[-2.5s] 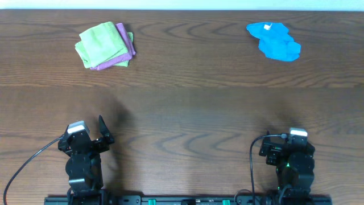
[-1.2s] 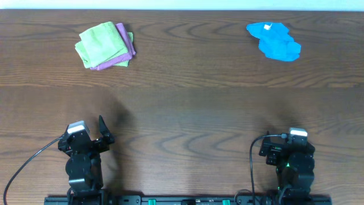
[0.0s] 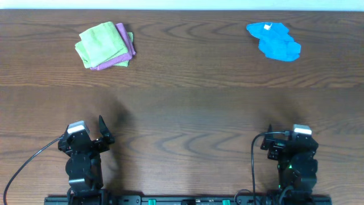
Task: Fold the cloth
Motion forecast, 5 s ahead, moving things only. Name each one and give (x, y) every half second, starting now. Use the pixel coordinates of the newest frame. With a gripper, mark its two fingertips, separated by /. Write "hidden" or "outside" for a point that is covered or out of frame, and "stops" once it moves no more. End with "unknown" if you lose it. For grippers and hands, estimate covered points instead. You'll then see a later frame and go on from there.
blue cloth: (276, 42) (276, 42) (276, 42) (276, 42) (276, 42) (276, 42) (276, 42) (277, 41) (276, 40) (273, 40) (273, 30)
robot's right gripper: (269, 124)/(301, 129) (273, 107)/(306, 111) (273, 59)/(302, 64) (269, 35)/(294, 40) (272, 44)/(293, 52) (267, 38)/(288, 45) (268, 40)/(286, 47) (274, 35)/(290, 41) (277, 50)/(278, 50) (275, 48)/(275, 48) (278, 28)/(278, 28)

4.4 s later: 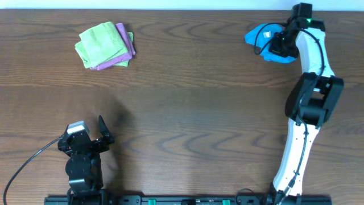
blue cloth: (272, 42) (273, 32) (276, 22) (272, 15) (269, 11) (269, 19) (261, 58) (255, 95) (234, 103) (206, 99) (197, 100)
robot's right gripper: (275, 52)/(275, 52) (278, 31)/(278, 31) (282, 21)/(282, 21) (283, 11)/(283, 11) (279, 2)/(279, 2) (278, 16)/(278, 16) (268, 68)/(268, 68) (270, 103)/(270, 103) (240, 105)/(240, 105) (207, 96)/(234, 89) (211, 99)/(237, 93)

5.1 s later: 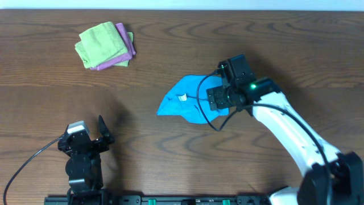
blue cloth: (197, 100) (197, 100) (197, 100) (197, 100) (197, 100) (197, 100) (199, 102) (214, 132) stops
robot's right gripper: (209, 99)/(234, 93) (202, 95)/(224, 89) (192, 105)/(210, 99) (193, 107)/(212, 97) (199, 115)/(210, 104) (206, 112)/(206, 112) (207, 117)/(207, 117) (200, 144)/(222, 132) (209, 111)/(209, 111) (213, 102)/(213, 102) (226, 97)/(226, 97)

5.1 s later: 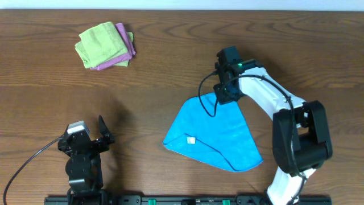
blue cloth: (214, 132) (214, 132) (218, 122) (225, 116) (227, 112) stops
robot's left gripper: (72, 125)/(101, 117) (72, 125)/(101, 117) (72, 125)/(101, 117) (72, 125)/(101, 117) (72, 125)/(101, 117) (79, 123)/(107, 117) (89, 118)/(117, 117) (121, 118)/(144, 130) (130, 122)/(150, 136) (134, 119)/(151, 132) (152, 107)/(167, 117)
robot's right gripper: (226, 98)/(226, 98) (224, 100)/(224, 100) (229, 89)/(229, 89) (246, 85)/(246, 85) (245, 85)/(246, 85) (234, 86)/(259, 87) (233, 86)/(259, 87) (229, 81)/(254, 82) (222, 71)/(248, 70) (225, 68)/(253, 64) (243, 68)/(274, 65)

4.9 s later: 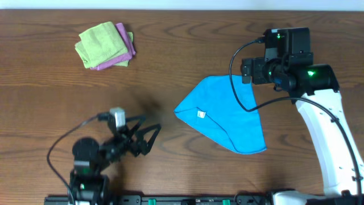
robot's left gripper: (146, 114)/(161, 123) (185, 93)/(200, 101) (195, 86)/(213, 94) (199, 103)/(215, 109) (198, 122)/(212, 125) (190, 114)/(205, 118) (191, 120)/(204, 122) (194, 123)/(206, 125) (199, 121)/(205, 122) (202, 124)/(202, 124) (199, 118)/(199, 118)
robot's right gripper: (241, 68)/(271, 65) (280, 66)/(316, 69) (290, 69)/(324, 74) (288, 69)/(321, 74) (288, 69)/(318, 73) (288, 68)/(318, 73) (288, 67)/(319, 71) (289, 67)/(319, 71) (289, 67)/(318, 71) (287, 66)/(316, 70) (287, 65)/(313, 69)

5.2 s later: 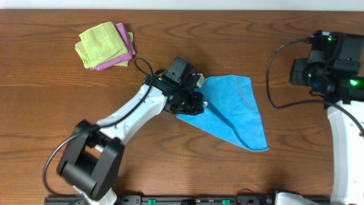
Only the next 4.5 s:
blue cloth: (227, 110) (227, 111) (227, 113) (226, 115) (224, 117) (222, 119) stops
robot's left gripper: (204, 111)/(204, 111) (209, 120)/(210, 120) (200, 127)/(200, 127) (202, 140)/(203, 140) (196, 152)/(196, 152) (173, 140)/(198, 147) (169, 102)/(193, 103) (169, 113)/(192, 112) (175, 104)/(195, 103) (173, 106)/(195, 106)
robot's right gripper: (292, 65)/(294, 65) (241, 87)/(241, 87) (227, 89)/(227, 89) (229, 89)/(229, 89) (232, 88)/(232, 88) (234, 89)/(234, 89) (235, 89)/(235, 89) (240, 88)/(240, 88) (243, 85)/(243, 85) (243, 85)/(243, 85)

